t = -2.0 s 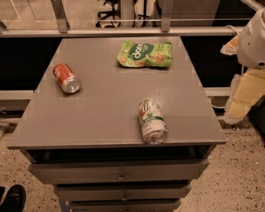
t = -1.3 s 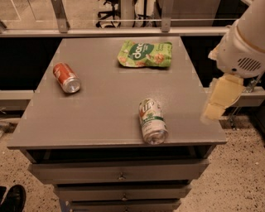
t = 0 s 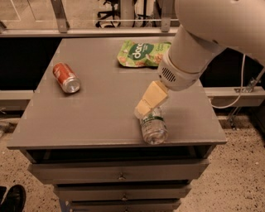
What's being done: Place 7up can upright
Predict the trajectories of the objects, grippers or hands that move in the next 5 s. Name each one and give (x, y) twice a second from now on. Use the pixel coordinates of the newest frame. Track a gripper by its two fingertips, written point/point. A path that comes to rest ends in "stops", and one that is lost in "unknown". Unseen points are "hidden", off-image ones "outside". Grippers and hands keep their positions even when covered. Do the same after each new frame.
white and green 7up can: (152, 121) (152, 121) (152, 121) (152, 121) (152, 121) (152, 120) (151, 117) (146, 93) (143, 81) (142, 74) (142, 74)
robot gripper with yellow fingers: (138, 114)/(186, 77) (127, 110)/(186, 87) (121, 109)/(183, 94) (120, 111)/(180, 100) (125, 116)/(175, 105) (129, 118)/(170, 109) (134, 117)/(161, 108) (129, 95)/(154, 84) (125, 80)/(147, 67) (124, 71)/(143, 56) (125, 71)/(142, 53)

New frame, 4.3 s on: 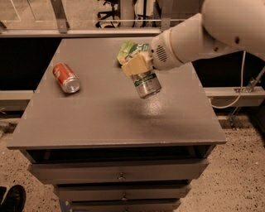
white and green 7up can: (142, 75) (142, 74) (143, 73) (143, 73) (144, 76) (145, 79) (143, 84) (139, 89) (136, 94) (137, 97) (137, 98)
robot gripper with yellow fingers: (124, 72)/(143, 57) (125, 71)/(143, 54) (125, 70)/(142, 51) (126, 70)/(143, 51) (129, 72)/(146, 54) (132, 74)/(149, 57) (130, 79)/(146, 61) (126, 84)/(142, 66) (123, 89)/(139, 72) (124, 106)/(144, 76) (129, 122)/(158, 79)

